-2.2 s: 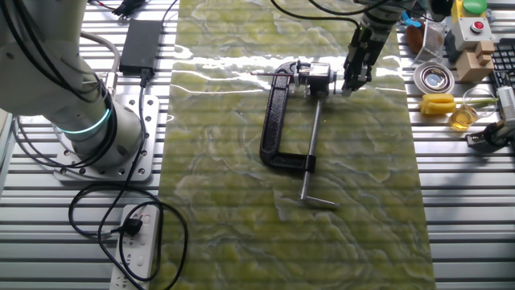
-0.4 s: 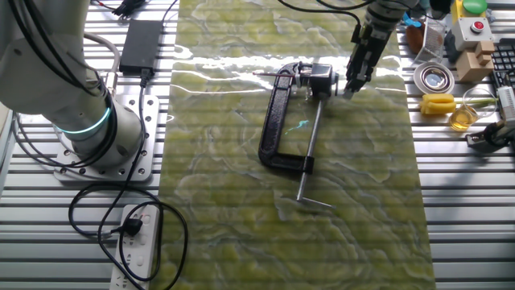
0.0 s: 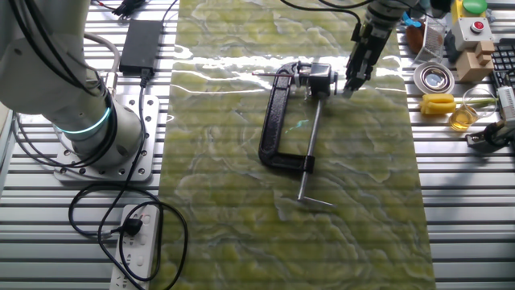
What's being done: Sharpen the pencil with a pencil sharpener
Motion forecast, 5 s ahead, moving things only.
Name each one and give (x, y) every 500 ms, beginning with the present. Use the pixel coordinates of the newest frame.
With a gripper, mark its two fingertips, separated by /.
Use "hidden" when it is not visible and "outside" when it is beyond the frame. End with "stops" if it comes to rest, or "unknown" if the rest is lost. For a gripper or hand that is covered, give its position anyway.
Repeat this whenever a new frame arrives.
black pencil sharpener: (319, 80) (317, 78) (315, 76) (311, 70) stops
black C-clamp: (289, 132) (291, 130) (291, 128) (293, 123) stops
red pencil: (275, 74) (273, 74) (270, 73) (266, 71) stops
robot gripper: (347, 96)/(348, 88) (344, 93)/(346, 85) (343, 89)/(344, 81) (340, 81)/(341, 73) stops

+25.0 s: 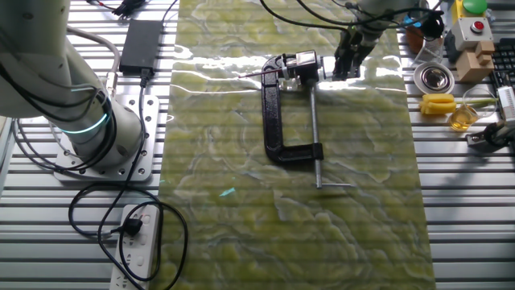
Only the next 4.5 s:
robot gripper: (336, 79)/(336, 71) (336, 79)/(336, 71) (336, 79)/(336, 71) (336, 79)/(336, 71) (337, 80)/(337, 72) (338, 81)/(338, 73) (345, 80)/(344, 68) (352, 73)/(351, 59) (357, 72)/(357, 57) (363, 74)/(362, 60)

